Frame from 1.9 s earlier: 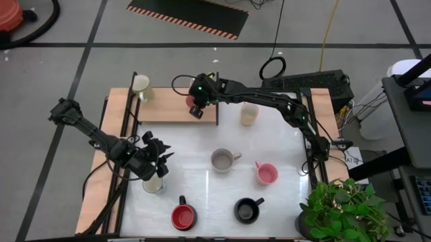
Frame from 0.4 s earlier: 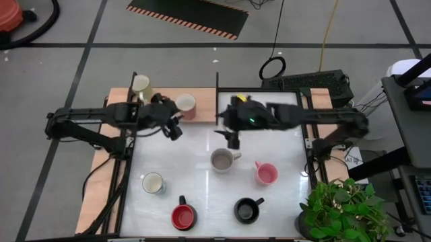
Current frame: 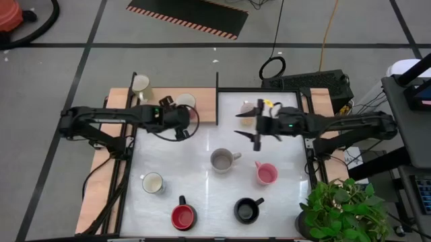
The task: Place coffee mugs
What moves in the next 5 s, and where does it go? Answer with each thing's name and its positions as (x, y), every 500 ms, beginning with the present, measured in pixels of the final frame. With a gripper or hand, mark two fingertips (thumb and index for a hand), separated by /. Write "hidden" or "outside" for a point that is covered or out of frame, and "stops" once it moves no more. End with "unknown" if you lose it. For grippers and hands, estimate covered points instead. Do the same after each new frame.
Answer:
red mug with white interior: (186, 107) (186, 107) (186, 107) (185, 106) (184, 106) (184, 105) (183, 104) (179, 101) (173, 97) (167, 92) (164, 89)
robot's left gripper: (181, 109)/(185, 118) (172, 121)/(176, 129) (175, 114)/(178, 118) (167, 100)/(170, 104) (168, 94)/(171, 98) (181, 101)/(185, 112) (183, 101)/(186, 112) (179, 104)/(179, 105) (175, 99)/(175, 100) (162, 99)/(162, 100) (164, 97)/(164, 98)
robot's right gripper: (235, 129)/(236, 115) (247, 128)/(249, 114) (246, 127)/(248, 113) stops

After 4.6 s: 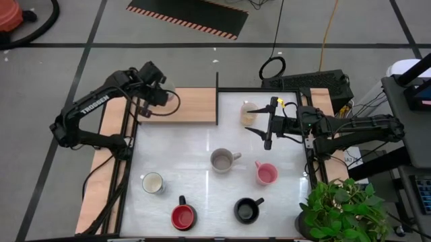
robot's left gripper: (163, 99)/(162, 100) (164, 97)/(164, 97) (165, 94)/(165, 95) (165, 95)/(165, 97) (164, 94)/(164, 96) (165, 90)/(164, 94) (159, 81)/(159, 88) (190, 87)/(192, 93) (183, 86)/(187, 91) (173, 86)/(177, 90) (176, 91)/(179, 96)

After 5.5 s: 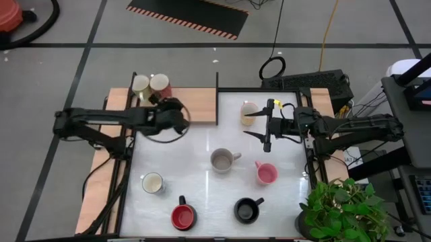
robot's left gripper: (176, 99)/(181, 104) (175, 111)/(180, 116) (185, 128)/(188, 135) (197, 154)/(199, 162) (192, 167)/(193, 176) (190, 170)/(192, 178) (192, 171)/(193, 179) (196, 159)/(196, 167) (198, 145)/(199, 153) (195, 136)/(197, 144) (192, 136)/(193, 143)
robot's right gripper: (243, 130)/(244, 115) (234, 147)/(234, 133) (242, 186)/(240, 171) (246, 202)/(245, 187) (240, 206)/(240, 192) (242, 207)/(241, 198) (236, 208)/(235, 200) (246, 213)/(245, 204) (250, 228)/(249, 220) (252, 224)/(250, 215) (251, 222)/(250, 221)

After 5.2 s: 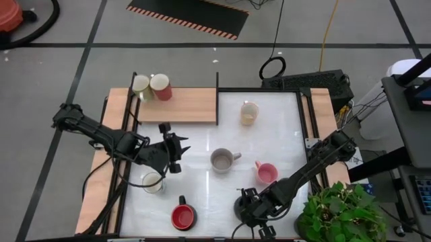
black mug: (246, 209) (225, 179) (205, 130) (198, 110) (194, 98) (189, 86) (193, 87) (199, 91) (200, 94) (201, 96) (203, 101)
hand on the right: outside outside outside outside outside (207, 237)/(218, 231) (213, 238)/(223, 231) (220, 239)/(231, 232) stops
robot's left gripper: (189, 139)/(190, 146) (185, 146)/(186, 154) (177, 141)/(179, 148) (165, 128)/(168, 135) (158, 114)/(163, 120) (158, 110)/(162, 116) (161, 109)/(165, 116) (168, 110)/(172, 117) stops
robot's right gripper: (250, 221)/(250, 220) (236, 193)/(236, 192) (216, 140)/(216, 140) (206, 99)/(206, 99) (193, 87)/(193, 87) (192, 92)/(192, 91) (205, 98)/(205, 97) (208, 100)/(208, 99) (210, 103)/(209, 102) (209, 103)/(208, 100) (208, 103)/(206, 99)

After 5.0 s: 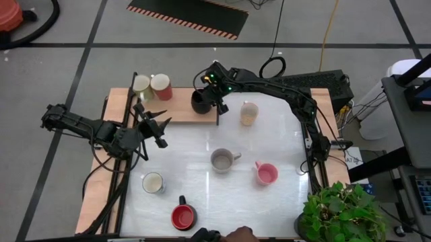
black mug: (203, 101) (203, 103) (203, 103) (203, 103) (205, 102) (209, 98) (212, 95) (212, 95) (212, 93) stops
robot's left gripper: (168, 110)/(172, 117) (168, 110)/(172, 117) (186, 122)/(188, 129) (191, 117)/(192, 119) (195, 109)/(196, 111) (204, 107)/(205, 109) (206, 115)/(207, 118) (214, 113)/(214, 116) (213, 107)/(214, 109) (210, 102)/(211, 104) (206, 107)/(207, 110)
robot's right gripper: (208, 103)/(206, 99) (208, 98)/(207, 94) (209, 107)/(209, 102) (228, 112)/(229, 107) (243, 116)/(245, 112) (242, 121)/(244, 116) stops

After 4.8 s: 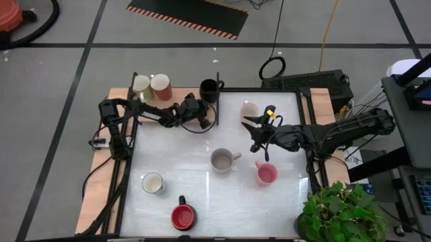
cream textured mug: (249, 114) (249, 114) (249, 114) (249, 114) (249, 114) (250, 114) (250, 117) (240, 123) (225, 149) (213, 150) (201, 145)
robot's left gripper: (208, 106)/(209, 108) (202, 103)/(203, 105) (196, 100)/(197, 102) (193, 119)/(194, 122) (194, 130)/(194, 133) (195, 127)/(196, 130) (198, 123)/(198, 126) (195, 120)/(196, 123) (203, 130)/(205, 142) (209, 138)/(208, 153) (207, 139)/(206, 154)
robot's right gripper: (242, 122)/(244, 117) (242, 122)/(244, 117) (242, 124)/(243, 119) (237, 124)/(239, 119) (239, 122)/(242, 114) (249, 121)/(251, 115) (248, 123)/(248, 122) (242, 128)/(242, 127) (232, 156)/(231, 155) (222, 170)/(221, 170) (202, 159)/(202, 158)

